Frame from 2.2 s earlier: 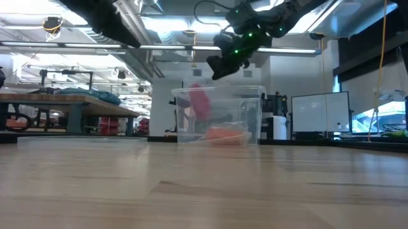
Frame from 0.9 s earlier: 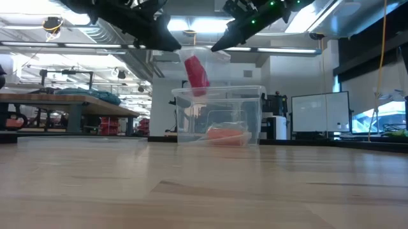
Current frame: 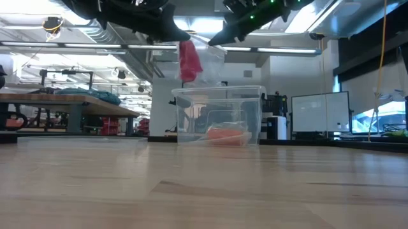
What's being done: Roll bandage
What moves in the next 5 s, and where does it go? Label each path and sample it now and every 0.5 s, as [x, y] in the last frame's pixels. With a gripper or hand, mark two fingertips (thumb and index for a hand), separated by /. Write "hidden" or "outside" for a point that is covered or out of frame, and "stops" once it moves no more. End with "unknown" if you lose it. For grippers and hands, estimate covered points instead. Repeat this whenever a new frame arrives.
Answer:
bagged pink bandage roll: [200, 62] [224, 98] [234, 113] [234, 113] [234, 108] [234, 45] [236, 31] [237, 33] [228, 34] [222, 38] [212, 49]
robot's left gripper: [189, 38]/[189, 38] [190, 38]/[190, 38] [191, 55]/[192, 55] [184, 73]/[188, 72] [185, 72]/[189, 72] [194, 58]/[198, 55] [201, 43]/[204, 39] [199, 29]/[202, 25] [203, 33]/[205, 28] [205, 30]/[205, 30] [190, 40]/[190, 40]
robot's right gripper: [210, 44]/[210, 44] [239, 34]/[244, 34] [236, 54]/[239, 54] [223, 88]/[226, 88] [224, 93]/[224, 93] [229, 22]/[229, 22] [234, 5]/[234, 5] [237, 12]/[237, 12] [225, 12]/[225, 12] [221, 18]/[221, 18] [250, 15]/[253, 15]

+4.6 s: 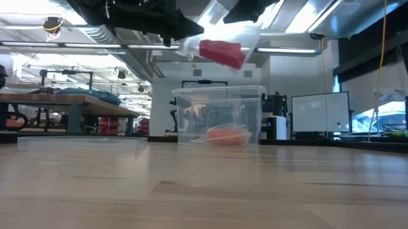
bagged pink bandage roll: [221, 39] [210, 52] [199, 65] [190, 80] [192, 107] [190, 113] [188, 114] [187, 114] stops
bagged orange bandage roll: [224, 135] [224, 135] [224, 135] [224, 135] [224, 135] [221, 135] [220, 135] [219, 135] [218, 135] stops
robot's left gripper: [204, 31]/[204, 31] [189, 42]/[189, 42] [192, 59]/[192, 59] [185, 60]/[185, 60] [188, 87]/[188, 87] [189, 95]/[190, 95] [182, 84]/[190, 82] [209, 63]/[215, 61] [226, 88]/[231, 86] [225, 116]/[231, 115] [222, 124]/[226, 124]
robot's right gripper: [224, 21]/[224, 21] [253, 18]/[256, 18] [258, 52]/[262, 51] [259, 65]/[263, 64] [259, 66]/[263, 66] [259, 68]/[262, 68] [259, 68]/[261, 68] [263, 77]/[265, 77] [263, 91]/[265, 90] [266, 97]/[268, 97] [265, 97]/[267, 96]

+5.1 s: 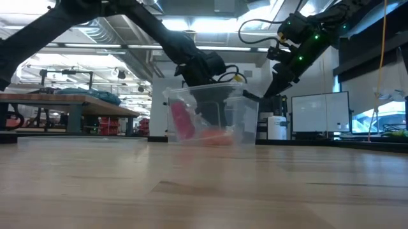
bagged orange bandage roll: [215, 136] [217, 131] [218, 125] [217, 97] [222, 62] [229, 43] [235, 34] [239, 29] [237, 32] [229, 35] [219, 36]
robot's left gripper: [220, 129]/[224, 129] [220, 135]/[221, 135] [224, 119]/[224, 119] [218, 85]/[218, 85] [220, 42]/[220, 42] [233, 17]/[233, 17] [238, 9]/[238, 9] [240, 9]/[240, 9] [236, 16]/[236, 16] [215, 36]/[215, 36] [191, 49]/[191, 49]
robot's right gripper: [265, 97]/[267, 96] [265, 96]/[267, 96] [265, 96]/[267, 96] [264, 96]/[267, 96] [259, 70]/[261, 72] [252, 50]/[255, 53] [241, 42]/[246, 45] [239, 31]/[245, 36] [244, 35]/[246, 35] [247, 31]/[247, 31] [238, 26]/[238, 26]

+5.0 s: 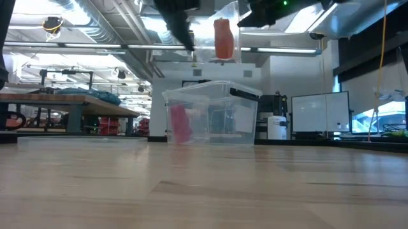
bagged pink bandage roll: [182, 120] [182, 120] [182, 120] [182, 120] [180, 120] [180, 120] [180, 120] [184, 120] [192, 120] stops
bagged orange bandage roll: [219, 36] [212, 59] [206, 83] [200, 105] [199, 120] [198, 121] [199, 121] [203, 121] [209, 123] stops
clear plastic bin: [212, 114] [212, 114] [212, 114] [212, 114] [211, 114] [211, 114] [211, 114] [214, 116] [221, 117] stops
human hand on the left: outside outside outside outside outside outside outside outside [82, 117]/[69, 118] [153, 119]/[144, 120] [222, 121]/[215, 123]
human hand on the right: outside outside outside outside outside outside outside outside [154, 117]/[148, 122] outside [274, 134]/[270, 139]
robot's left gripper: [191, 49]/[191, 49] [176, 27]/[177, 25] [168, 54]/[170, 53] [167, 55]/[169, 54] [167, 55]/[169, 54] [165, 60]/[167, 59] [166, 62]/[166, 60] [163, 63]/[164, 60] [145, 72]/[145, 71] [109, 104]/[108, 104] [78, 140]/[74, 141]
robot's right gripper: [238, 26]/[238, 26] [231, 24]/[231, 24] [210, 56]/[210, 56] [202, 83]/[202, 83] [192, 95]/[192, 91] [207, 52]/[209, 46] [219, 63]/[217, 66] [219, 91]/[221, 83] [241, 88]/[242, 78] [236, 75]/[234, 73] [244, 120]/[239, 116]

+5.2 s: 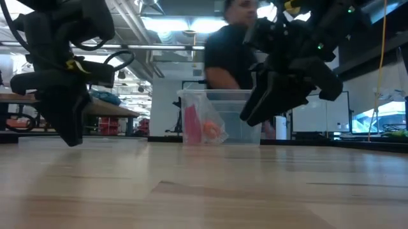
clear lid with black handle: [82, 142] [82, 142] [135, 75] [180, 20] [192, 10] [194, 8] [195, 8] [217, 13] [242, 32] [246, 51] [238, 65]
human hand on the left: [250, 122]/[242, 124] [334, 126]/[323, 126] outside outside outside outside outside outside outside outside outside
robot's left gripper: [76, 150]/[71, 152] [82, 146]/[82, 146] [145, 23]/[145, 23] outside outside outside outside outside [149, 0]/outside [157, 57]/[159, 57] [165, 88]/[167, 88]
robot's right gripper: [247, 125]/[242, 120] [255, 113]/[249, 109] [283, 31]/[277, 32] [242, 20]/[244, 17] [221, 22]/[227, 17] [203, 6]/outside [203, 4]/[205, 2] [217, 8]/[218, 7] [252, 27]/[252, 27] [249, 52]/[248, 53] [237, 66]/[237, 67]

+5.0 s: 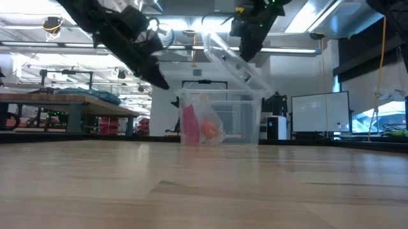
clear lid with black handle: [238, 65] [228, 69] [221, 82] [219, 91] [219, 91] [219, 90] [218, 91] stops
robot's left gripper: [165, 88]/[167, 88] [171, 93]/[173, 94] [171, 92]/[173, 93] [164, 92]/[166, 94] [157, 71]/[160, 72] [160, 69]/[162, 70] [160, 69]/[162, 70] [152, 90]/[154, 91] [167, 116]/[171, 116] [168, 102]/[172, 103] [169, 93]/[172, 94]
robot's right gripper: [237, 66]/[237, 67] [225, 64]/[225, 64] [218, 81]/[218, 81] [213, 92]/[213, 92] [213, 92]/[213, 92] [216, 91]/[216, 91] [212, 95]/[212, 95] [212, 96]/[212, 96] [211, 96]/[211, 95] [210, 96]/[210, 96] [209, 102]/[209, 102]

